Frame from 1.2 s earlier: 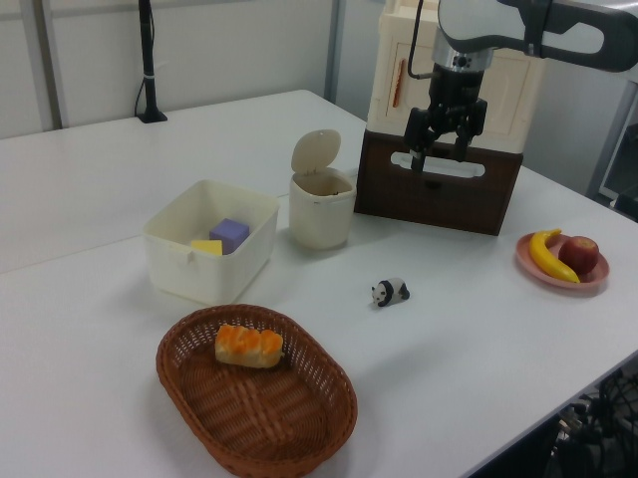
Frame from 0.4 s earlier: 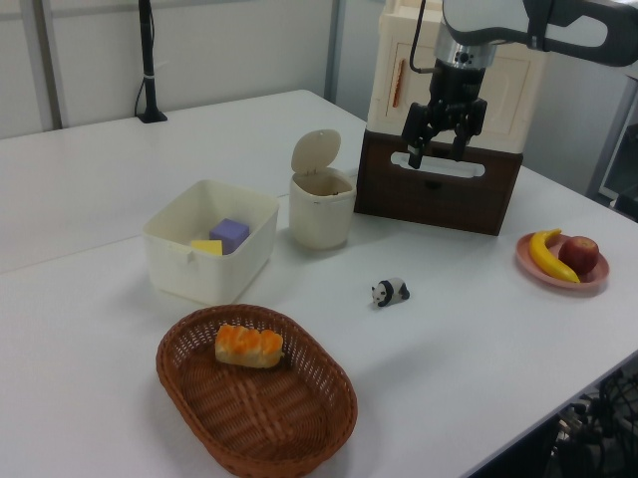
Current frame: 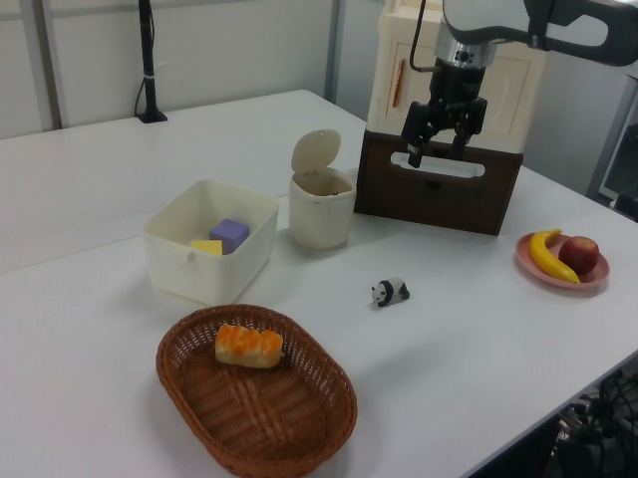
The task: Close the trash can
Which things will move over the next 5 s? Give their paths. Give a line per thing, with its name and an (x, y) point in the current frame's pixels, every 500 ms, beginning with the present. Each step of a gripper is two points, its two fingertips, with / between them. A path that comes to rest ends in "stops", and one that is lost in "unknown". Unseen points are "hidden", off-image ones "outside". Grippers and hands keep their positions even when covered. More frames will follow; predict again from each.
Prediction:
gripper: (454, 159)/(416, 166) (452, 161)/(419, 168) (429, 162)/(429, 162) (402, 147)/(401, 147) (367, 114)/(367, 114) (347, 106)/(347, 106) (338, 102)/(338, 102) (333, 108)/(333, 108) (326, 113)/(325, 113) (322, 121)/(322, 121) (317, 132)/(317, 133)

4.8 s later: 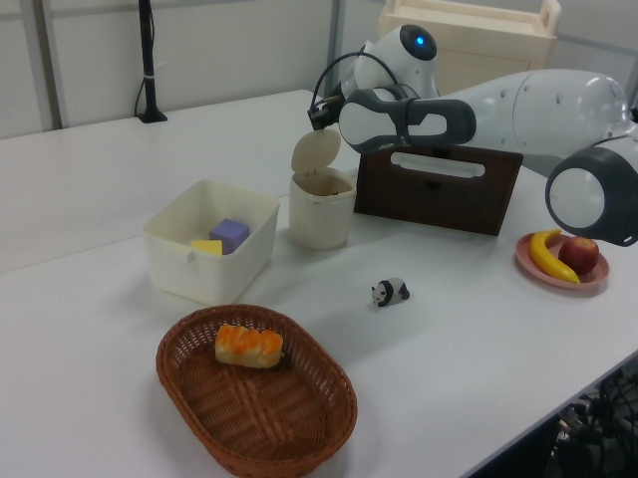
cream trash can lid: (316, 151) (319, 155) (321, 161) (323, 169) (324, 176) (323, 180) stops
gripper: (317, 128)/(316, 128) (321, 138)/(321, 139) (329, 145)/(329, 145) (331, 162)/(331, 163) (333, 175)/(332, 175) (334, 182)/(333, 182) (335, 186)/(334, 186) (334, 187)/(334, 187) (345, 143)/(344, 143) (402, 152)/(387, 156) (457, 146)/(420, 155)

